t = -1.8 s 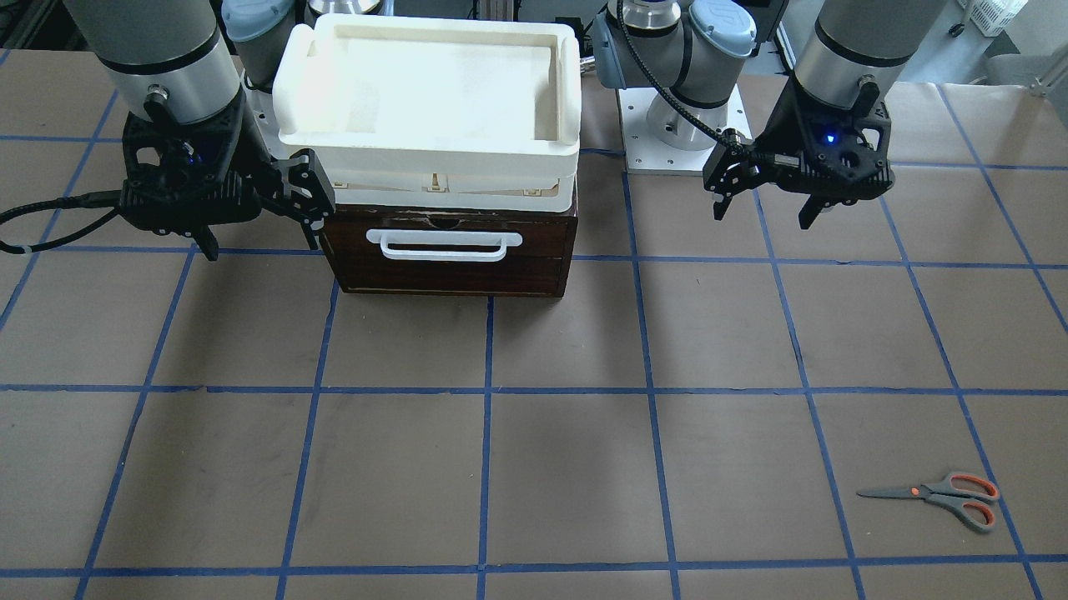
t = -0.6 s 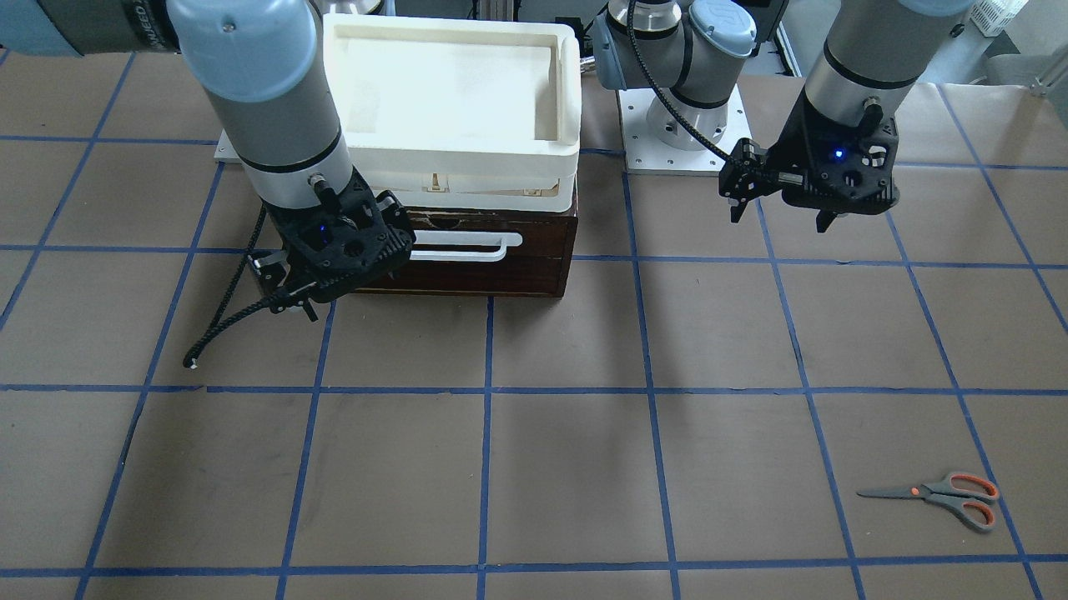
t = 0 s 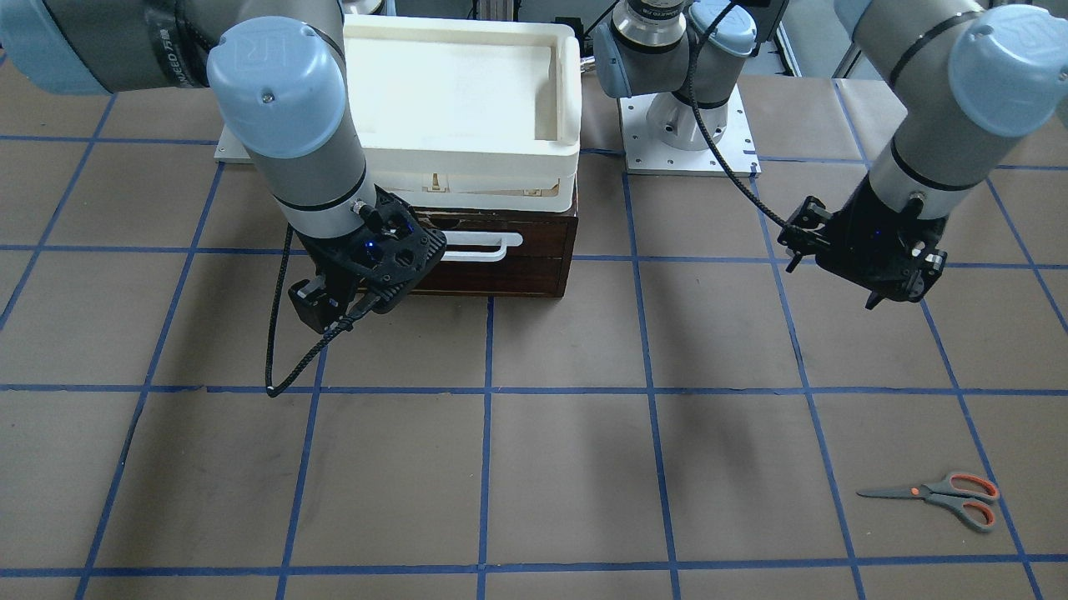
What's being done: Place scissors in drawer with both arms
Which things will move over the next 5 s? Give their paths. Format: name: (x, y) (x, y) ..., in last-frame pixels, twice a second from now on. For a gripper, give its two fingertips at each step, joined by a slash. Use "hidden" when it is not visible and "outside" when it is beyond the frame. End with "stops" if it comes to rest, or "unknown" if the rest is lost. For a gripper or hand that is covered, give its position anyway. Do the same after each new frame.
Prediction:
robot's left gripper: (863, 304)/(792, 271) (905, 366)/(848, 316) (916, 422)/(873, 365) (936, 460)/(899, 400) (941, 492)/(908, 432) (944, 512)/(915, 451) (939, 521)/(915, 460) (940, 519)/(917, 461) (936, 509)/(920, 471) (930, 498)/(924, 483) (931, 494)/(929, 491)
robot's right gripper: (403, 268)/(349, 322) (401, 277)/(359, 338) (411, 265)/(386, 330) (417, 253)/(400, 320) (427, 272)/(417, 340) (444, 257)/(439, 323) (443, 250)/(439, 317) (441, 245)/(438, 311) (440, 242)/(437, 307) (446, 236)/(443, 300) (448, 236)/(446, 300)

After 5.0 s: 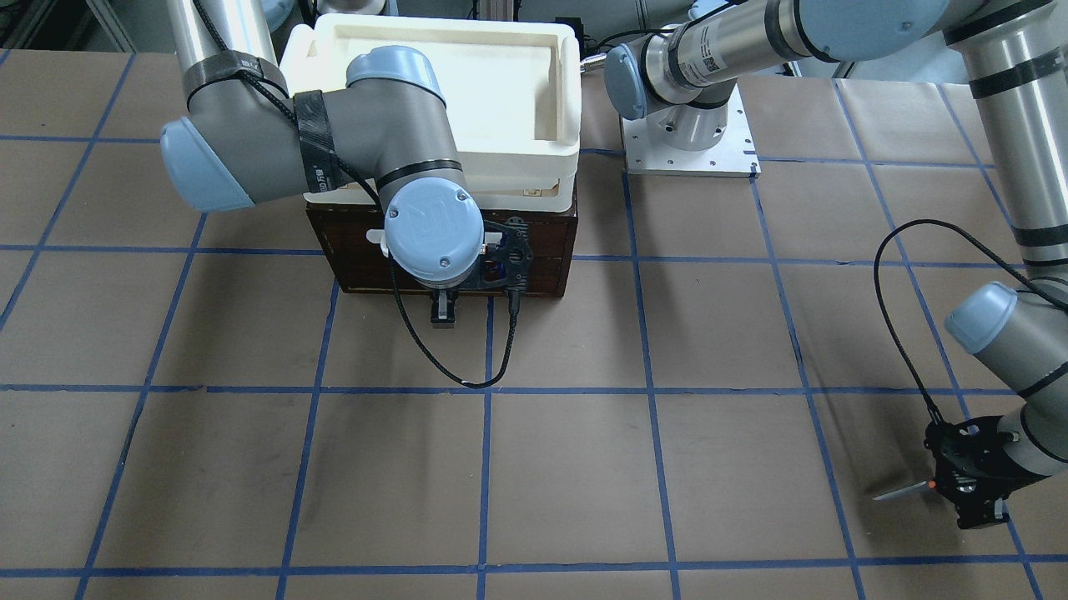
grey and orange scissors: (946, 485) (940, 480) (934, 475) (926, 471) (918, 467) stops
robot's left gripper: (931, 494)/(930, 491) (930, 496)/(930, 496) (905, 487)/(905, 487) (888, 479)/(888, 479) stops
robot's right gripper: (448, 236)/(446, 300) (448, 236)/(446, 300) (447, 238)/(446, 300) (446, 237)/(446, 300) (448, 245)/(448, 307) (448, 247)/(448, 310) (448, 249)/(448, 311) (450, 257)/(450, 320) (454, 268)/(454, 332) (456, 285)/(457, 348) (455, 295)/(456, 359)

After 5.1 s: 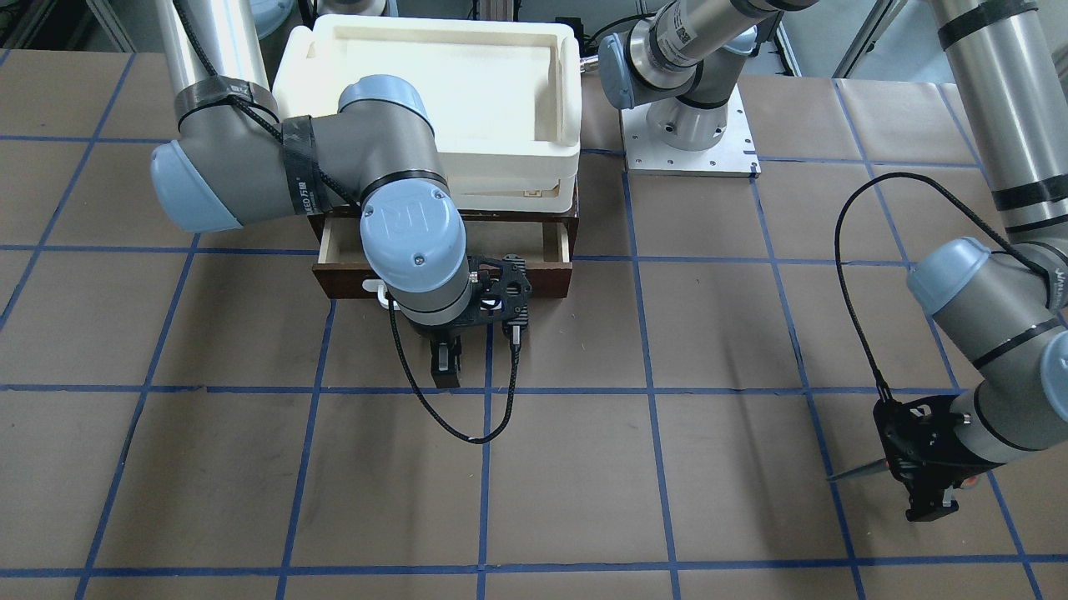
grey and orange scissors: (913, 467) (911, 464) (909, 462) (907, 462) (905, 462) (896, 462) (886, 463) (846, 457) (776, 431) (677, 386) (578, 341)
wooden drawer with white handle: (444, 253) (442, 264) (440, 275) (438, 284) (436, 293) stops
robot's left gripper: (883, 476)/(883, 476) (883, 474)/(883, 474) (880, 472)/(880, 472) (879, 471)/(879, 471) (877, 472)/(877, 472) (870, 475)/(870, 475) (858, 476)/(858, 476) (829, 469)/(829, 469) (748, 455)/(748, 455) (640, 410)/(640, 410) (550, 360)/(550, 360)
robot's right gripper: (453, 301)/(453, 365) (449, 321)/(448, 387) (446, 346)/(444, 413) (439, 362)/(436, 431) (441, 375)/(438, 445) (441, 380)/(439, 451) (438, 360)/(434, 432) (397, 288)/(385, 364) (351, 207)/(323, 280) (337, 179)/(276, 239) (338, 175)/(258, 218)

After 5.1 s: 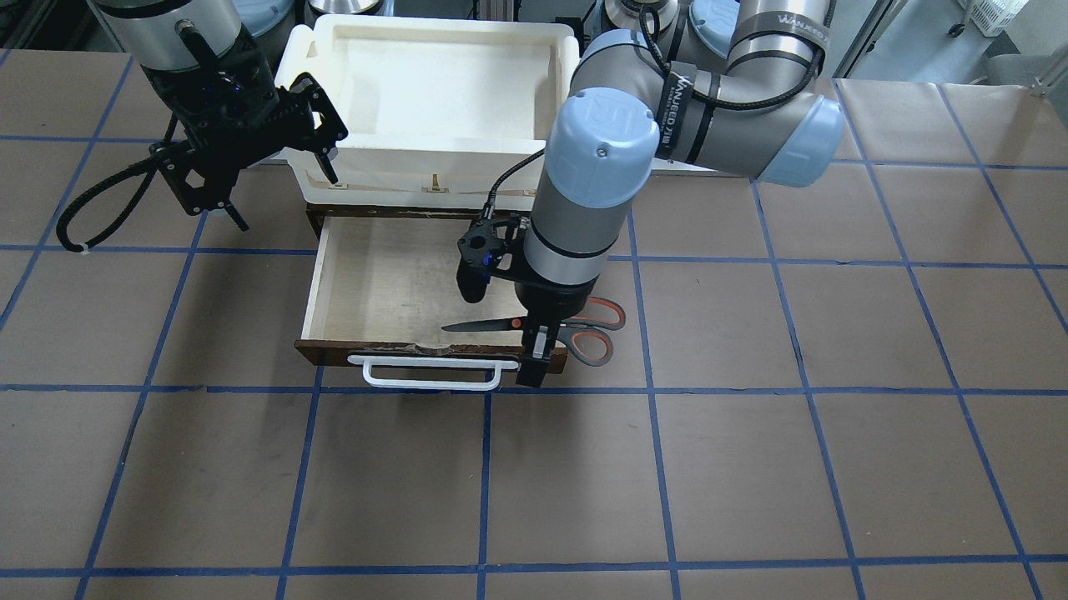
grey and orange scissors: (549, 328) (509, 297) (482, 288) (481, 323) stops
robot's left gripper: (530, 349)/(530, 349) (484, 313)/(484, 313) (469, 294)/(469, 294) (467, 313)/(474, 273) (498, 317)/(502, 259) (591, 334)/(560, 275) (739, 345)/(664, 301) (806, 313)/(723, 297) (816, 262)/(738, 261) (812, 222)/(734, 222) (802, 225)/(727, 225)
robot's right gripper: (333, 180)/(251, 222) (330, 187)/(243, 222) (330, 190)/(241, 218) (329, 193)/(238, 213) (302, 196)/(208, 204) (307, 187)/(213, 194) (308, 184)/(215, 192) (305, 186)/(210, 192) (298, 190)/(204, 195) stops

